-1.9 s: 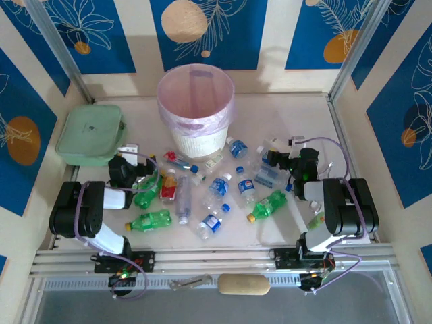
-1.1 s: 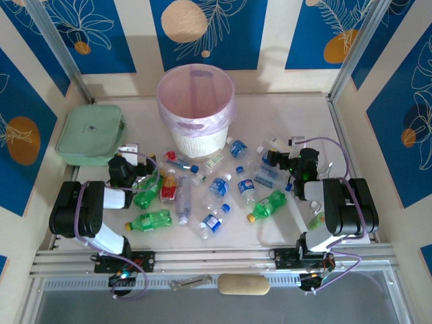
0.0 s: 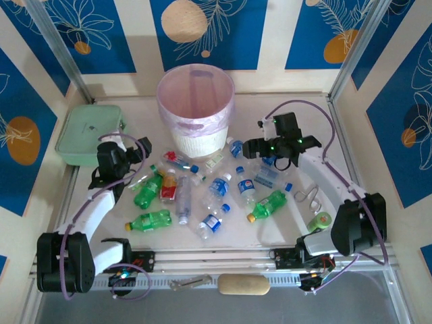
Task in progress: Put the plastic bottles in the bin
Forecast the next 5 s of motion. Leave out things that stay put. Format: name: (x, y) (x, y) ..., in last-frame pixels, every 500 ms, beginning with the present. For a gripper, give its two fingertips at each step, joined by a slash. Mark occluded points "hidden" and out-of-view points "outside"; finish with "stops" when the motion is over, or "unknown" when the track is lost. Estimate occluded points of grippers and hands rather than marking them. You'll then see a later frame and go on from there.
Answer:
blue-label water bottle with white cap: (240, 151) (240, 151) (241, 151) (241, 151) (243, 149) (249, 137) (263, 105) (216, 71) (199, 84) (190, 99) hidden
robot's left gripper: (125, 147)/(145, 140) (135, 161)/(151, 150) (140, 163)/(155, 151) (141, 163)/(156, 152) (142, 163)/(156, 151) (142, 163)/(156, 151) (141, 161)/(155, 150) (142, 160)/(156, 149) (142, 162)/(156, 151) stops
robot's right gripper: (246, 150)/(265, 147) (236, 156)/(253, 152) (236, 150)/(252, 145) (231, 157)/(249, 151) (233, 160)/(249, 154) (238, 154)/(251, 152) (253, 110)/(267, 109) (206, 77)/(220, 71) (189, 89)/(202, 83) (181, 111)/(193, 103) (183, 115)/(197, 105)

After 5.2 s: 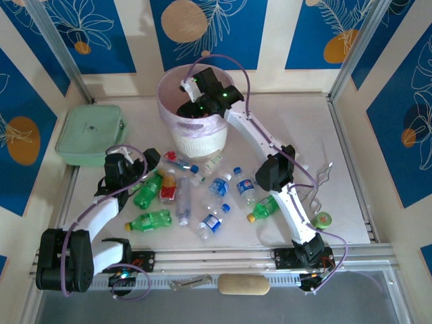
clear bottle with white label: (286, 151) (286, 151) (286, 151) (286, 151) (286, 151) (286, 151) (286, 152) (285, 154) (285, 155) (282, 145) (283, 119)
robot's left gripper: (143, 164)/(157, 153) (143, 164)/(157, 153) (142, 162)/(157, 152) (143, 162)/(158, 154) (158, 175)/(174, 169) (168, 174)/(185, 169) (165, 172)/(182, 167) (164, 173)/(182, 168) (164, 172)/(182, 168) (163, 172)/(181, 167) (159, 169)/(177, 163)
robot's right gripper: (182, 115)/(197, 104) (181, 113)/(196, 102) (177, 84)/(195, 75) (213, 103)/(233, 95) (272, 151)/(292, 152) (273, 144)/(295, 145) (271, 150)/(291, 146) (274, 156)/(294, 152) (275, 157)/(293, 153) (276, 154)/(287, 150) (277, 119)/(289, 116)

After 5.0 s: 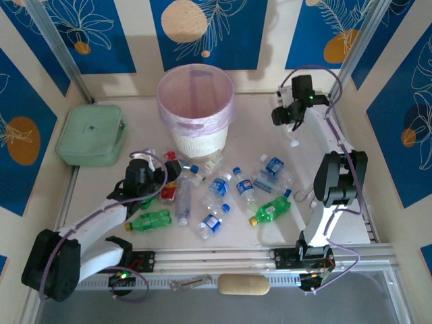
clear bottle with white label: (283, 119) (238, 77) (197, 57) (191, 90) (189, 103) (189, 110) (190, 117) (191, 124) stops
robot's left gripper: (159, 170)/(177, 164) (150, 169)/(167, 160) (145, 170)/(162, 162) (142, 174)/(159, 165) (142, 174)/(160, 166) (142, 174)/(160, 166) (142, 174)/(160, 166) (136, 169)/(156, 161) (134, 165)/(155, 158) (133, 168)/(156, 166) (124, 172)/(148, 174)
robot's right gripper: (277, 120)/(289, 117) (232, 80)/(244, 74) (190, 60)/(203, 51) (183, 94)/(194, 87) (183, 112)/(193, 104) (184, 117)/(195, 108) (182, 118)/(197, 107) (174, 99)/(194, 85) (183, 91)/(205, 76) (231, 127)/(255, 120) (250, 139)/(274, 139)

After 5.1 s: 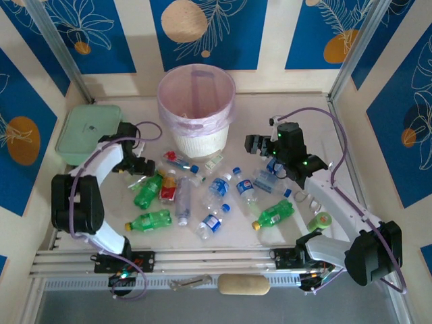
clear bottle with green neck band: (139, 178) (138, 175) (137, 175) (136, 173) (131, 153) (137, 116) (152, 76) (199, 69) (211, 93) (208, 107) hidden
robot's left gripper: (125, 171)/(148, 174) (126, 173)/(148, 176) (127, 176)/(147, 179) (130, 176)/(143, 177) (126, 164)/(140, 165) (122, 111)/(136, 110) (151, 71)/(162, 70) (198, 65)/(209, 67) (206, 95)/(218, 100) (202, 107)/(214, 113) (199, 104)/(217, 113)
robot's right gripper: (251, 139)/(275, 139) (251, 137)/(275, 138) (251, 136)/(275, 138) (252, 136)/(276, 137) (252, 135)/(276, 136) (252, 135)/(275, 137) (251, 134)/(274, 138) (257, 136)/(280, 140) (261, 138)/(283, 143) stops

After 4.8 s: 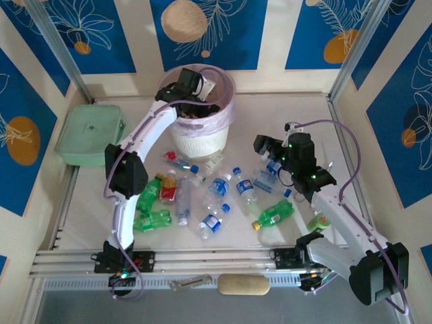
blue-label water bottle with white cap: (278, 169) (278, 169) (278, 169) (278, 168) (280, 167) (280, 165) (279, 163) (279, 160) (252, 130) (219, 92) (198, 76)
robot's left gripper: (199, 105)/(216, 114) (198, 103)/(218, 112) (190, 89)/(212, 98) (158, 121)/(183, 125) (151, 122)/(175, 122) (148, 119)/(172, 119) (146, 120)/(170, 120) (145, 122)/(169, 120) (125, 139)/(146, 129) (126, 156)/(139, 142) (127, 156)/(142, 145)
robot's right gripper: (261, 138)/(283, 143) (261, 140)/(283, 145) (267, 144)/(291, 145) (267, 160)/(291, 160) (268, 170)/(291, 167) (268, 173)/(290, 170) (268, 172)/(286, 169) (270, 168)/(284, 166) (265, 118)/(280, 116) (222, 77)/(237, 71) (180, 79)/(194, 73)

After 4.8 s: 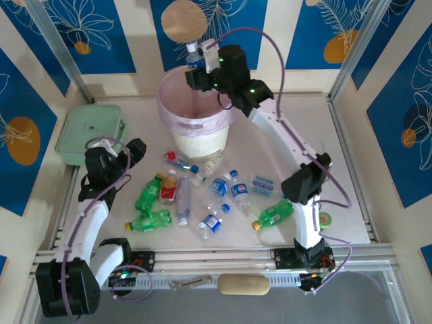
blue-label water bottle with white cap: (198, 70) (197, 86) (195, 102) (196, 111) stops
robot's left gripper: (127, 155)/(141, 142) (128, 158)/(143, 147) (129, 159)/(145, 148) (130, 159)/(145, 148) (133, 154)/(147, 145) (143, 151)/(157, 144) (173, 155)/(188, 151) (174, 150)/(189, 146) (170, 148)/(187, 145) (166, 148)/(184, 145) (166, 148)/(183, 145)
robot's right gripper: (190, 73)/(204, 66) (179, 99)/(191, 93) (178, 107)/(193, 99) (172, 109)/(192, 97) (170, 92)/(192, 80) (201, 111)/(224, 98) (248, 160)/(271, 156) (256, 193)/(279, 185) (261, 191)/(283, 181) (256, 180)/(278, 173) (257, 182)/(273, 177)

